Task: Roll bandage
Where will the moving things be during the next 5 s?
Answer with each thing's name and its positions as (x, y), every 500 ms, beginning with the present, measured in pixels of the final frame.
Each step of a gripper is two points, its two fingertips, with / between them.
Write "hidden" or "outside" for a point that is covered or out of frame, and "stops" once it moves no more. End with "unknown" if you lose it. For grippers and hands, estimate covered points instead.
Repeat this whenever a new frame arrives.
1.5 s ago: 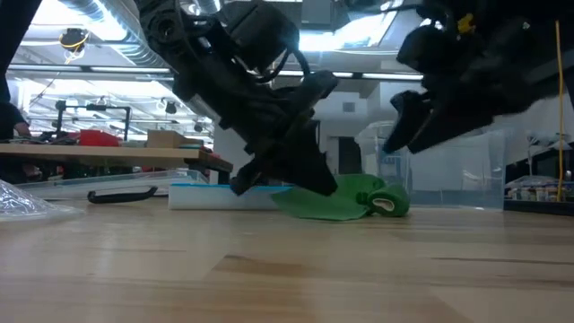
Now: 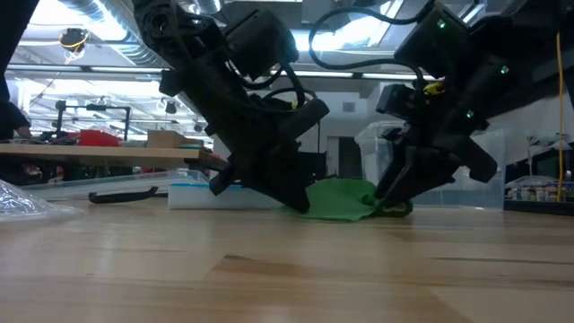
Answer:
green bandage: (352, 200) (356, 202) (361, 204) (367, 205) (381, 206) (395, 207) (395, 207) (393, 207) (390, 207) (380, 204) (399, 207)
robot's left gripper: (306, 209)/(306, 209) (289, 219)/(289, 219) (264, 234)/(264, 234) (228, 215)/(228, 215) (262, 199)/(262, 199) (297, 176)/(297, 176) (297, 204)/(297, 204) (272, 227)/(272, 227) (247, 239)/(247, 239) (241, 243)/(241, 243) (284, 224)/(284, 224)
robot's right gripper: (386, 207)/(379, 200) (417, 224)/(408, 219) (434, 232)/(424, 226) (448, 235)/(436, 230) (474, 229)/(459, 226) (472, 228)/(458, 226) (467, 228)/(454, 225) (467, 228)/(454, 225) (478, 230)/(464, 227) (492, 233)/(477, 230) (485, 233)/(470, 230)

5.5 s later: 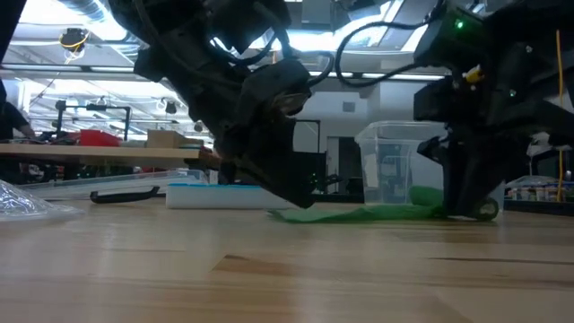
robot's left gripper: (309, 205)/(309, 205) (315, 198)/(315, 198) (302, 207)/(302, 207) (280, 219)/(280, 219) (276, 221)/(276, 221) (276, 222)/(276, 222) (277, 222)/(277, 222) (281, 220)/(281, 220) stops
robot's right gripper: (467, 212)/(453, 212) (466, 205)/(457, 205) (468, 187)/(466, 187) (461, 183)/(460, 183) (462, 186)/(462, 186) (465, 185)/(464, 185) (457, 127)/(457, 127) (485, 101)/(485, 101) (485, 129)/(485, 129) (415, 62)/(415, 62) outside

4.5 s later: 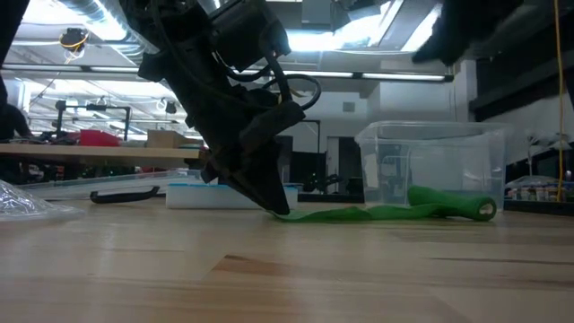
green bandage: (413, 207) (413, 207) (413, 207) (413, 207) (410, 207) (398, 204) (391, 202) (383, 203) (368, 205) stops
robot's left gripper: (282, 220)/(282, 220) (282, 219)/(282, 219) (286, 218)/(286, 218) (286, 217)/(286, 217) (286, 218)/(286, 218) (284, 218)/(284, 218) (284, 219)/(284, 219) (262, 212)/(262, 212) (256, 203)/(256, 203) (252, 203)/(252, 203) (268, 195)/(268, 195)
robot's right gripper: (415, 62)/(415, 62) outside (478, 26)/(477, 26) (472, 167)/(471, 167) (470, 212)/(470, 212) (444, 197)/(444, 197) (433, 183)/(433, 184) (419, 184)/(419, 184) (401, 171)/(401, 171) (417, 195)/(417, 195) (409, 215)/(409, 215)

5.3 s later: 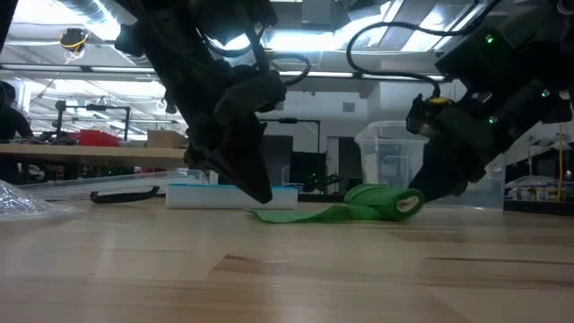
green bandage: (361, 205) (363, 205) (364, 205) (365, 205) (365, 205) (355, 205) (332, 204) (316, 203) stops
robot's left gripper: (267, 201)/(267, 201) (266, 203)/(266, 203) (262, 205)/(262, 205) (262, 205)/(262, 205) (263, 204)/(263, 204) (263, 204)/(263, 204) (262, 204)/(262, 204) (251, 210)/(251, 210) (246, 212)/(246, 212) stops
robot's right gripper: (401, 207)/(401, 207) (371, 173)/(371, 173) (369, 172)/(369, 172) (398, 162)/(398, 162) (423, 209)/(423, 209) (400, 209)/(400, 209) (363, 188)/(363, 189) (331, 179)/(331, 179) (352, 162)/(352, 162) (382, 199)/(382, 199) (362, 214)/(362, 214)

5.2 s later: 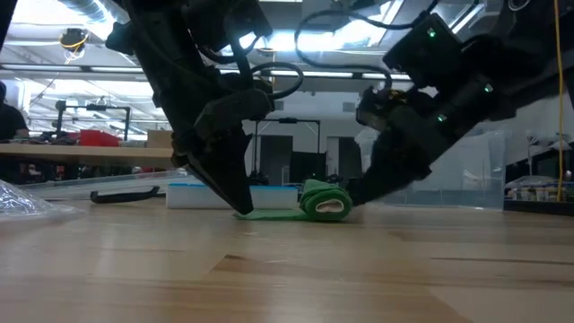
green bandage: (312, 203) (294, 200) (305, 202) (309, 203) (309, 203) (301, 202) (287, 201) (274, 199) (224, 196) (216, 196) (220, 198)
robot's left gripper: (247, 212)/(247, 212) (247, 212)/(247, 212) (244, 213)/(244, 213) (244, 213)/(244, 213) (245, 212)/(245, 212) (245, 212)/(245, 212) (245, 212)/(245, 212) (240, 205)/(240, 205) (241, 182)/(241, 182) (231, 149)/(231, 149) (205, 167)/(205, 167)
robot's right gripper: (348, 207)/(348, 207) (320, 177)/(320, 177) (308, 187)/(308, 187) (331, 157)/(331, 157) (359, 193)/(359, 193) (343, 216)/(343, 216) (319, 190)/(319, 190) (297, 195)/(297, 195) (275, 185)/(276, 185) (289, 193)/(289, 193) (295, 192)/(295, 192)

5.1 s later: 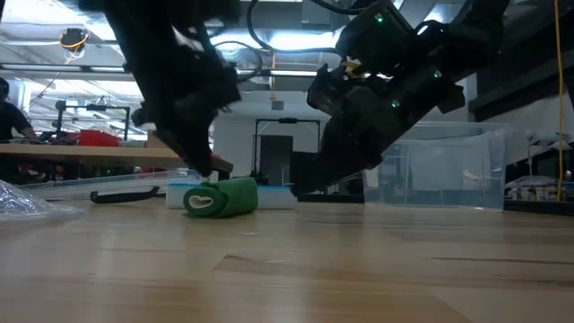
green bandage: (221, 198) (242, 199) (264, 199) (285, 200) stops
robot's left gripper: (208, 174)/(208, 174) (261, 204)/(261, 204) (313, 159)/(313, 159) (294, 1)/(294, 1) outside outside (192, 46)/outside outside outside outside outside
robot's right gripper: (296, 193)/(296, 194) (310, 196)/(308, 199) (337, 112)/(331, 120) (389, 139)/(382, 144) (391, 155)/(384, 158) (392, 155)/(385, 159) (398, 160)/(391, 164) stops

